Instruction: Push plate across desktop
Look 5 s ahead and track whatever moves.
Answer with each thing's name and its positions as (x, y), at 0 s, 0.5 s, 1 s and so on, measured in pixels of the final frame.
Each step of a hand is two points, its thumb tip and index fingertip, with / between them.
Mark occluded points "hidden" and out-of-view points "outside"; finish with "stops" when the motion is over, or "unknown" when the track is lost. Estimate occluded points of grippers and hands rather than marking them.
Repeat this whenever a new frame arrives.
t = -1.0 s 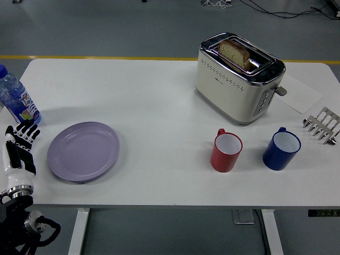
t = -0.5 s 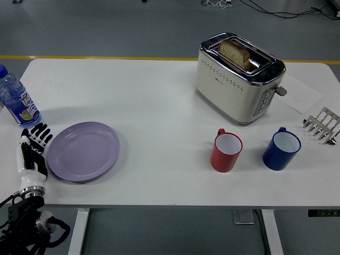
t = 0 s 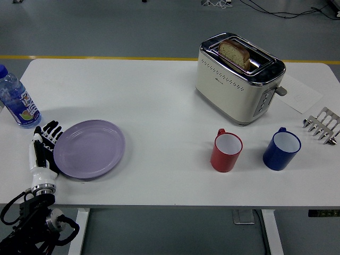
purple plate: (89, 149) (104, 147) (118, 144) (134, 144) (149, 148) (162, 154) (166, 155) stops
black and white robot hand: (38, 127)/(54, 122) (56, 124)/(71, 119) (70, 117)/(84, 113) (88, 115)/(102, 112) (107, 115)/(122, 113) (123, 116)/(138, 115) (125, 115)/(139, 114) (110, 103)/(126, 101) (71, 87)/(88, 84) (31, 99)/(50, 95) (18, 112)/(38, 107)

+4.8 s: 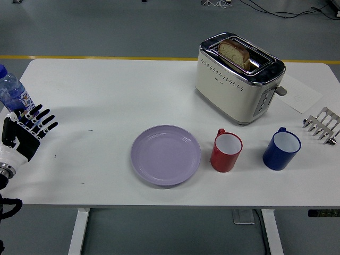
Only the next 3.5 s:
black and white robot hand: (21, 111)/(40, 106) (14, 113)/(33, 107) (12, 115)/(31, 109) (11, 116)/(30, 111) (11, 116)/(30, 111) (11, 117)/(30, 112) (11, 119)/(30, 114) (11, 121)/(30, 116)

